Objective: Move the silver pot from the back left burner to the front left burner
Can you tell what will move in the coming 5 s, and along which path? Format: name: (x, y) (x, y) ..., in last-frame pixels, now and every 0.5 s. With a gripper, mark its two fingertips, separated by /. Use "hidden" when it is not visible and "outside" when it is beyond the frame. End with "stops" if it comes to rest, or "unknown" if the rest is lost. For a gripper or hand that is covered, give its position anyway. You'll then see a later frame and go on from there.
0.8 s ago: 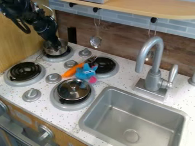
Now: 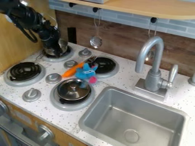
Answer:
small silver pot with wire handle: (55, 48) (55, 48) (55, 48) (52, 48) (49, 48) (48, 49) (47, 49) (46, 50) (39, 54) (31, 58) (25, 60)
black robot gripper: (57, 58)/(62, 54) (59, 54)/(63, 50) (57, 53)/(62, 54) (56, 53)/(60, 55) (57, 54)/(60, 56) (56, 55)/(60, 57) (55, 55)/(59, 57) (54, 56)/(58, 58) (49, 61)/(53, 62) (43, 64)/(47, 67) (37, 66)/(42, 69)

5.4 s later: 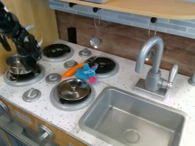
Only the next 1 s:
small silver pot with wire handle: (19, 65) (16, 68) (16, 69)
black robot gripper: (32, 71)/(37, 74) (28, 74)/(33, 76) (24, 70)/(34, 78)

